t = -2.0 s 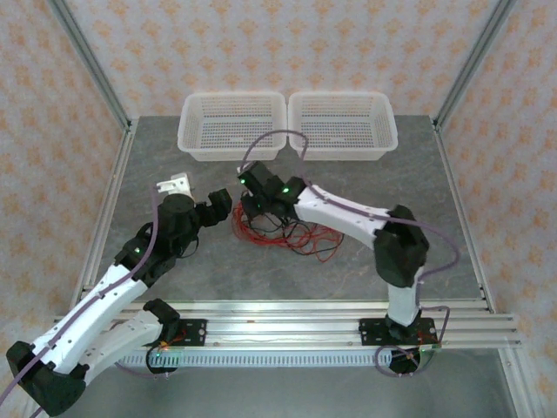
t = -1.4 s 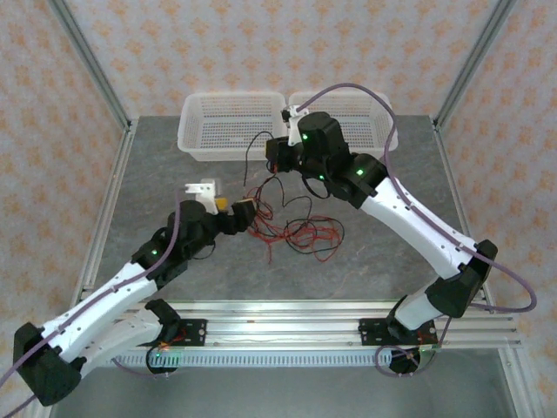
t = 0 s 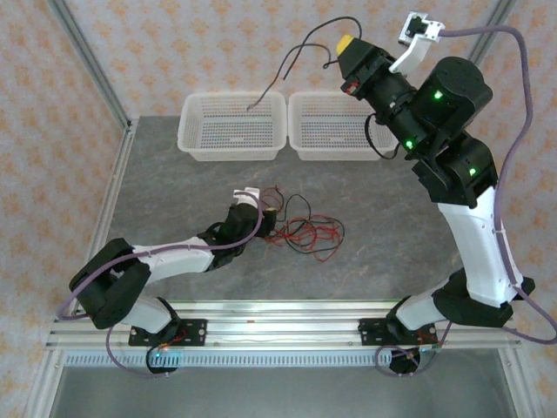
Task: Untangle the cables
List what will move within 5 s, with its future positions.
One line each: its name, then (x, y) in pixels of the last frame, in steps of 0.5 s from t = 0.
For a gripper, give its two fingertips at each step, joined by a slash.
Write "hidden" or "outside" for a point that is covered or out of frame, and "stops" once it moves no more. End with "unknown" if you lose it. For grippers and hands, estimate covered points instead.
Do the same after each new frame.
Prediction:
black cable: (306, 54) (328, 56) (337, 101) (337, 117) (335, 128) (333, 136) stops
red cable: (268, 214) (264, 213) (263, 212) (263, 212) (263, 212) (263, 212) (263, 212) (262, 212) (260, 209) (257, 203) (255, 199)
black cable: (288, 214) (286, 214) (285, 214) (285, 214) (285, 214) (285, 214) (285, 214) (285, 214) (282, 215) (275, 218) (272, 221)
robot's left gripper: (248, 205)/(270, 209) (237, 200)/(268, 202) (220, 200)/(252, 201) (206, 208)/(238, 205) (204, 205)/(236, 199) (213, 211)/(242, 205) (228, 207)/(247, 203) (238, 204)/(249, 202) (247, 193)/(247, 193) (255, 182)/(255, 182) (254, 182)/(254, 182)
robot's right gripper: (343, 40)/(343, 40) (348, 33)/(348, 33) (353, 78)/(353, 78) (345, 128)/(345, 128) (337, 123)/(360, 127) (346, 114)/(379, 119) (347, 151)/(376, 157) (338, 180)/(363, 185) (312, 200)/(334, 205) (281, 209)/(299, 216) (261, 209)/(278, 216)

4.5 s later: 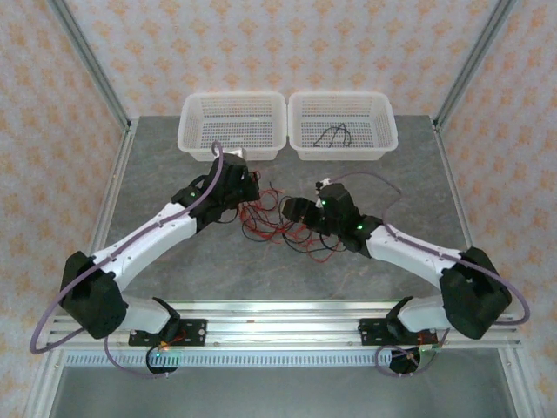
red cable: (258, 203) (255, 200) (253, 195) (249, 184) (245, 168) (241, 146) (233, 115) (236, 118) (238, 121) (237, 126) (236, 129)
robot's left gripper: (253, 181)/(253, 181) (255, 182)/(255, 182) (253, 171)/(253, 171) (247, 157)/(247, 157) (230, 123)/(230, 123) (211, 79)/(211, 79) (198, 44)/(198, 44) (208, 46)/(208, 46) (224, 97)/(224, 97) (223, 132)/(234, 125) (219, 112)/(244, 100)
robot's right gripper: (285, 208)/(303, 215) (261, 209)/(278, 216) (262, 215)/(279, 222) (265, 219)/(282, 227) (268, 221)/(284, 229) (276, 221)/(295, 227) (291, 215)/(308, 220) (298, 216)/(316, 221) (301, 220)/(319, 225) (302, 221)/(320, 226) (303, 226)/(322, 231)

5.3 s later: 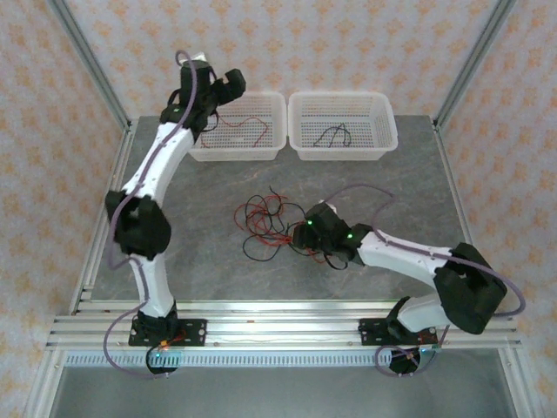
red cable: (267, 224) (267, 224) (267, 224) (267, 224) (267, 224) (267, 224) (267, 224) (267, 223) (265, 221) (264, 210) (265, 190)
robot's left gripper: (208, 90)/(235, 78) (208, 137)/(235, 128) (207, 157)/(235, 149) (208, 159)/(235, 151) (211, 163)/(238, 156) (211, 167)/(238, 160) (213, 168)/(239, 161) (213, 170)/(239, 163) (232, 191)/(257, 189) (242, 208)/(264, 211) (248, 202)/(273, 206)
robot's right gripper: (299, 235)/(317, 238) (291, 231)/(303, 234) (284, 233)/(295, 235) (287, 236)/(291, 237) (288, 235)/(288, 235) (283, 233)/(295, 236) (282, 238)/(290, 240) (286, 240)/(286, 240) (279, 221)/(279, 221) (280, 181)/(280, 181) (280, 142)/(280, 142)

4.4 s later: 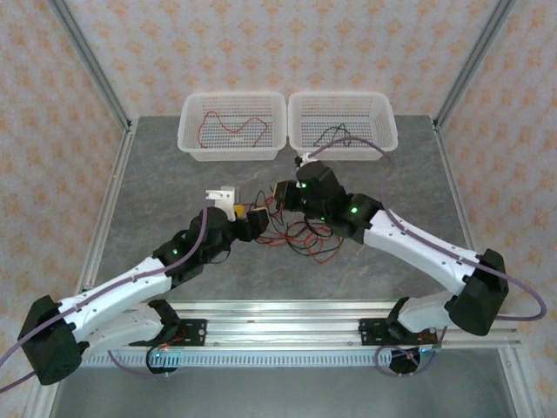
red cable: (264, 214) (265, 194) (266, 174) (282, 152) (298, 122) (311, 96) (320, 79) (282, 80) (274, 67) (275, 66) (277, 72)
robot's left gripper: (243, 207)/(265, 209) (247, 206)/(272, 210) (254, 191)/(280, 193) (251, 205)/(274, 207) (244, 218)/(265, 218) (242, 222)/(264, 221) (242, 215)/(272, 215) (240, 182)/(274, 183) (218, 199)/(252, 198) (227, 152)/(261, 154) (230, 73)/(266, 90)
robot's right gripper: (278, 189)/(278, 189) (280, 149)/(280, 149) (281, 118)/(281, 118) (318, 65)/(318, 65) (348, 22)/(348, 22) outside outside outside outside outside outside

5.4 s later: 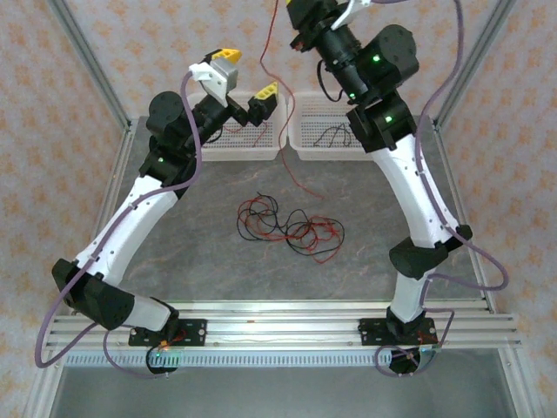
red cable: (285, 101) (256, 101) (260, 114) (255, 98) (246, 74) (241, 78) (243, 97) (245, 109) (247, 111) (248, 122) (246, 130)
robot's left gripper: (239, 53)/(273, 80) (251, 59)/(268, 72) (246, 60)/(248, 61) (221, 27)/(223, 28) outside outside (219, 36)/(220, 36) (220, 92)/(220, 92) (228, 97)/(228, 97) (226, 118)/(227, 118) (213, 115)/(233, 125)
robot's right gripper: outside (264, 9)/(264, 9) (271, 16)/(272, 16) (303, 82)/(335, 75) (346, 113)/(376, 111) (350, 128)/(385, 130) (328, 148)/(363, 148) (335, 156)/(367, 157) (339, 164)/(370, 166) stops

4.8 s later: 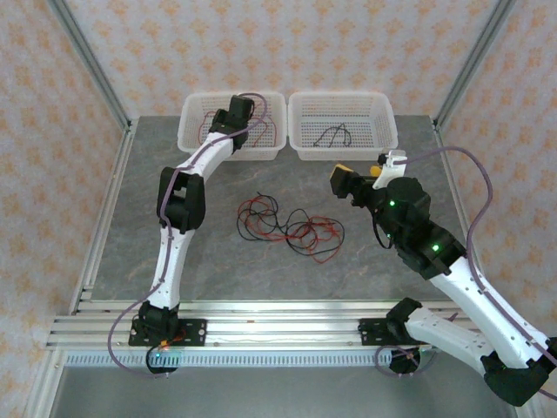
black cable: (275, 224) (275, 224) (275, 224) (275, 224) (275, 224) (276, 222) (281, 190) (295, 154) (312, 115) (323, 100) (327, 121)
robot's left gripper: (218, 118)/(228, 123) (207, 106)/(233, 117) (193, 75)/(228, 80) (216, 146)/(250, 147) (214, 181)/(244, 179) (205, 186)/(237, 182) (210, 191)/(241, 189) (217, 198)/(246, 196) stops
robot's right gripper: (339, 166)/(371, 168) (341, 166)/(372, 169) (332, 188)/(357, 195) (315, 219)/(335, 221) (304, 220)/(318, 217) (309, 215)/(309, 215) (311, 169)/(311, 169) (328, 126)/(328, 126) (345, 85)/(345, 85) (354, 76)/(354, 76) (354, 112)/(354, 112)

